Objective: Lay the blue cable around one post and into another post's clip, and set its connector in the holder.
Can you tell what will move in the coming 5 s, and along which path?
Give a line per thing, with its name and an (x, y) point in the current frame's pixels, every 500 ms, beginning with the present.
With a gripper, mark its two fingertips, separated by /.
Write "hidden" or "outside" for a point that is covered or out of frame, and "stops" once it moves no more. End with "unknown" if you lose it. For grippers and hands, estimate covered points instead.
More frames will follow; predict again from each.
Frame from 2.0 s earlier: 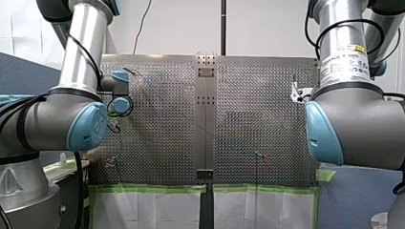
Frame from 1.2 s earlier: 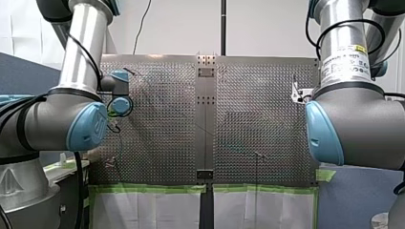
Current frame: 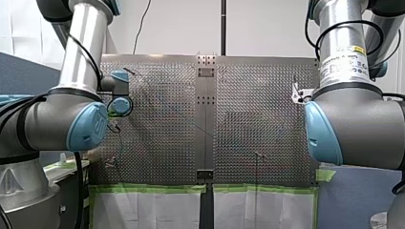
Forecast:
left gripper: (125, 97)/(125, 112) (125, 97)/(125, 112) (125, 97)/(125, 112) (126, 96)/(126, 111) (123, 92)/(123, 107) (120, 87)/(120, 102) (117, 76)/(117, 92) (118, 64)/(117, 79) (121, 51)/(120, 65) (123, 38)/(122, 52) (125, 37)/(124, 51)

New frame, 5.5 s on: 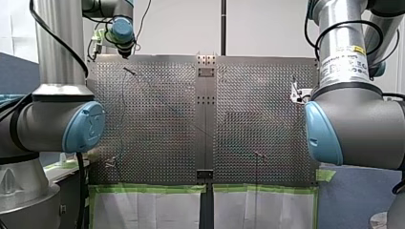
left gripper: (127, 44)/(126, 58) (125, 51)/(124, 64) (122, 59)/(122, 69) (120, 66)/(119, 74) (117, 65)/(115, 71) (115, 62)/(114, 68) (115, 61)/(113, 68) (115, 62)/(114, 68) (127, 71)/(126, 79) (153, 93)/(150, 102) (166, 119)/(163, 129)

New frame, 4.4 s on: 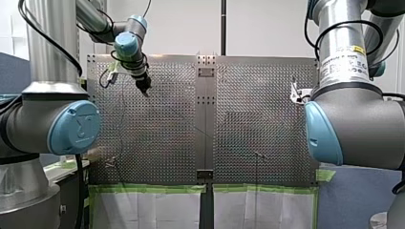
left gripper: (149, 88)/(147, 97) (165, 114)/(162, 123) (169, 142)/(166, 152) (183, 160)/(178, 171) (192, 175)/(185, 188) (192, 190)/(186, 203) (199, 188)/(190, 201) (202, 178)/(197, 193) (204, 169)/(203, 185) (206, 164)/(206, 180) (204, 162)/(203, 179)

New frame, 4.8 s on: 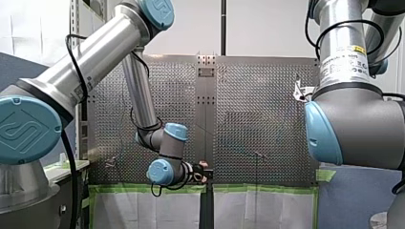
left gripper: (206, 163)/(206, 180) (200, 159)/(199, 176) (194, 155)/(193, 172) (187, 151)/(186, 168) (177, 152)/(176, 169) (169, 152)/(167, 170) stops
right gripper: (321, 89)/(321, 104) (322, 89)/(323, 104) (322, 89)/(324, 105) (323, 90)/(325, 105) (316, 98)/(318, 113) (307, 105)/(309, 120) (287, 111)/(288, 127) (269, 122)/(270, 137) (253, 129)/(255, 145) (244, 133)/(246, 149) (239, 137)/(241, 153)

